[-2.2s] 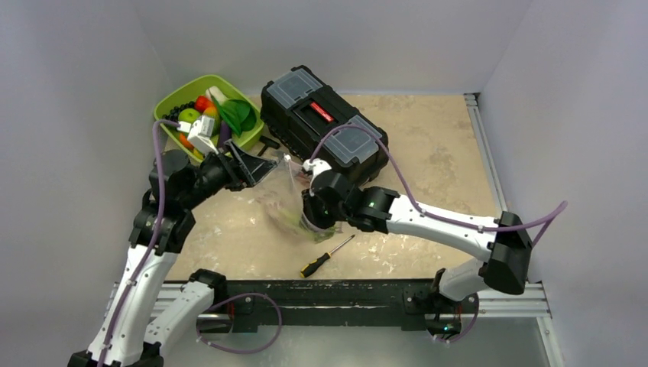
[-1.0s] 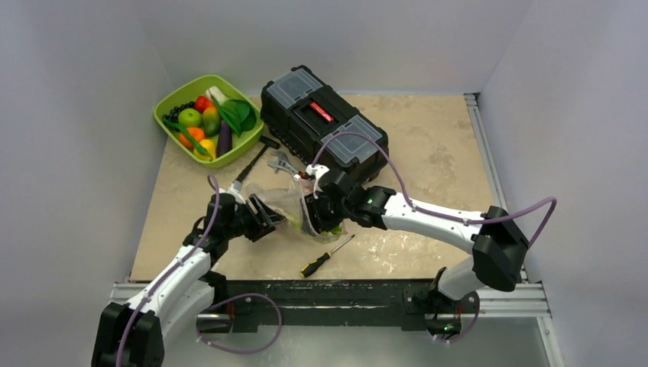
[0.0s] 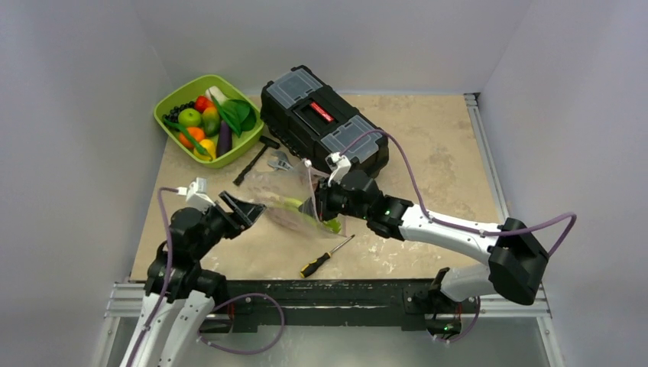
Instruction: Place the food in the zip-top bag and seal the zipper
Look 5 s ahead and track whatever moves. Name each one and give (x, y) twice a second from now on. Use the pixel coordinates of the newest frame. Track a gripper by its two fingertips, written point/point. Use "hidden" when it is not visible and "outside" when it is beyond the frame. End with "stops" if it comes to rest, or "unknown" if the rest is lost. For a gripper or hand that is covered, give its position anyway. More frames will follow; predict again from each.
clear zip-top bag: (298, 202) (292, 188) (279, 179) (279, 178) (280, 178) (277, 181) (271, 188) (269, 189) (265, 191) stops
pale green celery stalk: (301, 211) (296, 201) (284, 190) (284, 187) (285, 185) (281, 189) (273, 198) (270, 199) (268, 200) stops
robot's left gripper: (251, 214)/(264, 206) (256, 230)/(268, 214) (257, 233)/(260, 210) (264, 234)/(265, 209) (263, 209)/(263, 206) (257, 205)/(257, 205) (266, 223)/(266, 222) (257, 223)/(265, 216) (252, 181)/(266, 180) (265, 182)/(277, 184) (266, 181)/(277, 182)
robot's right gripper: (301, 208)/(302, 208) (294, 195)/(295, 196) (283, 182)/(284, 182) (278, 179)/(279, 179) (281, 174)/(282, 174) (279, 180)/(280, 181) (271, 197)/(272, 197) (268, 198)/(269, 197) (261, 197)/(263, 197) stops

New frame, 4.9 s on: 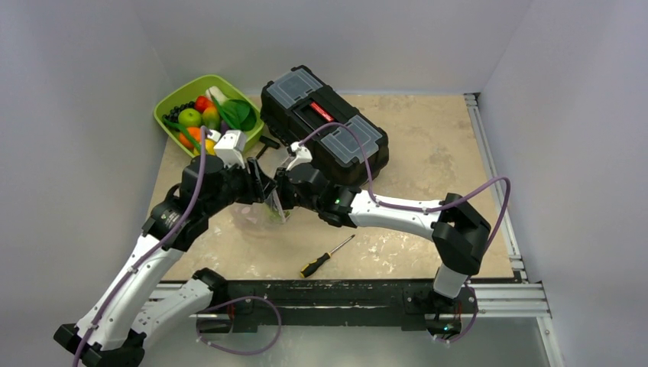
clear zip-top bag: (263, 194) (262, 194) (262, 194) (267, 194) (267, 196) (277, 196) (281, 201) (279, 195) (279, 197) (283, 200) (289, 204)
pale green celery stalk: (265, 202) (264, 203) (260, 206) (260, 207) (260, 210) (281, 212) (289, 221) (287, 218) (283, 220) (286, 222) (292, 222)
robot's left gripper: (263, 181)/(276, 182) (272, 182)/(272, 182) (266, 182)/(266, 182) (267, 184)/(268, 184) (269, 187)/(269, 187) (259, 191)/(260, 191) (255, 201)/(256, 201) (237, 201)/(261, 200) (262, 196)/(266, 196) (251, 188)/(263, 188) (176, 186)/(214, 179)
robot's right gripper: (260, 197)/(262, 197) (261, 198)/(266, 198) (267, 199)/(287, 196) (307, 196)/(328, 196) (298, 195)/(311, 195) (271, 161)/(272, 161) (275, 186)/(276, 185) (273, 179)/(274, 178) (271, 178)/(272, 177) (283, 179)/(284, 178) (289, 187)/(290, 186)

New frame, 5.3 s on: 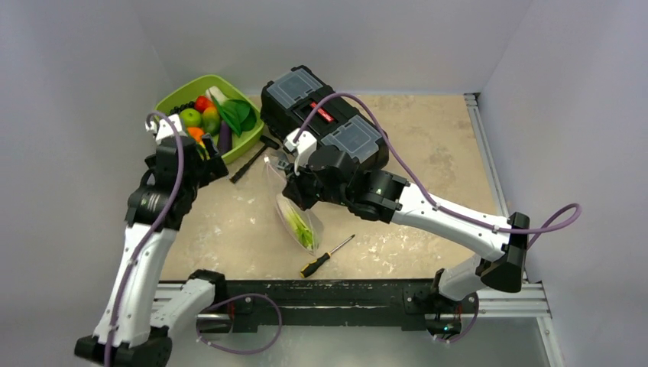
clear zip-top bag: (294, 206) (292, 205) (292, 203) (291, 200) (290, 197) (288, 191) (285, 183) (276, 187) (269, 192) (262, 196) (260, 202)
pale green celery stalk: (297, 223) (296, 222) (298, 220) (299, 219) (297, 216) (293, 211) (289, 204) (277, 210) (272, 216) (266, 218) (266, 222)
curved green chili pepper: (187, 137) (187, 137) (187, 137) (190, 136) (208, 129) (237, 141) (251, 189) (249, 214) (252, 223) (251, 213) (255, 210)
robot's left gripper: (182, 175)/(217, 162) (196, 150)/(214, 135) (191, 150)/(207, 136) (204, 150)/(208, 146) (207, 132)/(211, 128) (245, 168)/(249, 168) (258, 227)/(261, 225) (255, 248)/(256, 246) (260, 246)/(261, 242) (257, 226)/(258, 221) (257, 214)/(257, 207)
robot's right gripper: (284, 191)/(285, 190) (282, 191)/(283, 190) (285, 187)/(286, 186) (284, 185)/(285, 184) (281, 181)/(282, 181) (286, 169)/(287, 169) (281, 157)/(281, 157) (266, 164)/(267, 163) (258, 170)/(259, 170) (251, 178)/(252, 177) (249, 181)/(250, 181)

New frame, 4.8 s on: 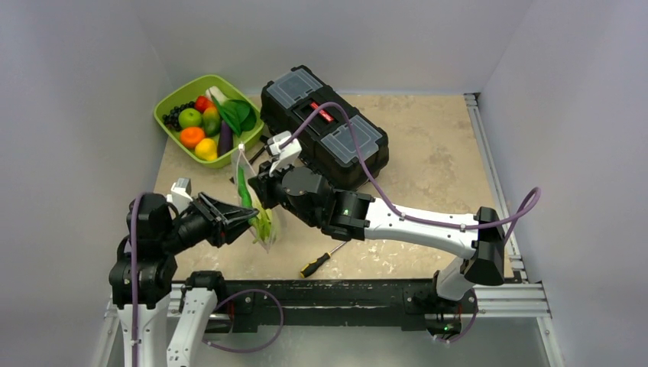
clear zip-top bag: (258, 198) (263, 208) (271, 200) (292, 198) (297, 208) (293, 208) (292, 206) (293, 203) (293, 202) (296, 200) (298, 200)
pale green celery stalk: (263, 219) (271, 226) (282, 216) (301, 215) (305, 225) (301, 224) (301, 223) (302, 219) stops
curved green chili pepper: (249, 204) (264, 220) (278, 216) (298, 216) (304, 229) (300, 228) (299, 225) (300, 222) stops
robot's left gripper: (257, 216)/(257, 211) (257, 220)/(258, 195) (254, 217)/(258, 200) (214, 228)/(234, 214) (207, 200)/(229, 184) (219, 150)/(234, 134) (226, 135)/(232, 125) (238, 134)/(241, 126) (234, 131)/(235, 129) (238, 132)/(240, 130) (228, 142)/(236, 133)
robot's right gripper: (249, 180)/(250, 180) (249, 183)/(250, 182) (259, 174)/(260, 173) (281, 175)/(282, 174) (291, 191)/(292, 190) (286, 188)/(286, 187) (285, 184)/(286, 184) (287, 182)/(288, 181) stops

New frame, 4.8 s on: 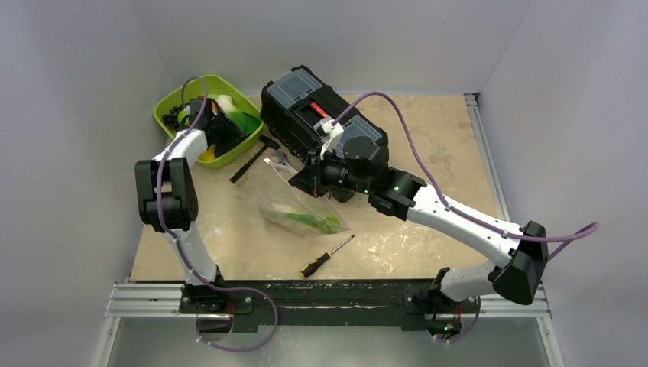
clear zip-top bag: (298, 200) (298, 200) (297, 201) (294, 200) (293, 193) (285, 188) (279, 188) (279, 189) (273, 196) (263, 205) (261, 209)
pale green celery stalk: (305, 217) (305, 217) (304, 218) (302, 217) (299, 212) (288, 208) (285, 208) (289, 209) (281, 216) (270, 227) (274, 227)
curved green chili pepper: (304, 218) (304, 218) (303, 219) (301, 218) (298, 213) (285, 207) (280, 204) (284, 206) (276, 214) (265, 225) (270, 226)
long straight green bean pod: (225, 121) (226, 122) (226, 121) (220, 115) (226, 136) (242, 180) (256, 213) (261, 229) (257, 228) (248, 213) (248, 217)
robot's left gripper: (237, 143)/(245, 134) (224, 136)/(231, 128) (228, 137)/(232, 131) (228, 134)/(228, 133) (224, 145)/(225, 144) (245, 215)/(246, 214) (252, 244)/(253, 244) (257, 257)/(258, 256) (257, 251)/(257, 250) (250, 235)/(250, 233) (250, 234)/(250, 233)
robot's right gripper: (290, 180)/(290, 180) (289, 180)/(290, 180) (288, 182)/(288, 181) (288, 181)/(289, 181) (292, 169)/(293, 168) (276, 162)/(277, 162) (272, 156)/(273, 156) (267, 162)/(268, 162) (262, 168)/(263, 167) (255, 178)/(256, 178) (254, 180)/(255, 179)

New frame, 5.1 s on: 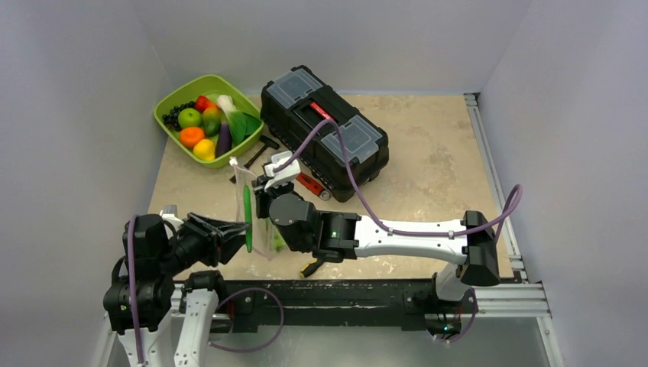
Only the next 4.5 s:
clear zip-top bag: (260, 211) (262, 215) (290, 200) (284, 200) (278, 200) (278, 208) (279, 217) (281, 211) (283, 200) (283, 198)
pale green celery stalk: (274, 227) (274, 230) (298, 217) (292, 214) (285, 210) (288, 218) (292, 226) (294, 221) (295, 212) (296, 212)
curved green chili pepper: (270, 226) (271, 229) (299, 215) (294, 211) (288, 208) (286, 216) (284, 224) (283, 221) (283, 213) (283, 213)
long straight green bean pod: (248, 217) (265, 230) (302, 217) (297, 212) (291, 207) (289, 218) (287, 229) (287, 228) (287, 220) (288, 220)
robot's left gripper: (249, 235)/(249, 225) (241, 227)/(239, 205) (214, 208)/(228, 199) (192, 190)/(218, 176) (206, 141)/(226, 129) (211, 132)/(228, 123) (212, 141)/(230, 132) (210, 132)/(227, 123) (208, 136)/(224, 130) (218, 146)/(230, 144)
robot's right gripper: (253, 181)/(254, 181) (251, 185)/(252, 184) (286, 172)/(287, 171) (293, 176)/(294, 175) (268, 179)/(269, 178) (295, 161)/(296, 161) (263, 199)/(263, 199) (262, 187)/(262, 186) (272, 169)/(273, 169) (272, 174)/(273, 174)

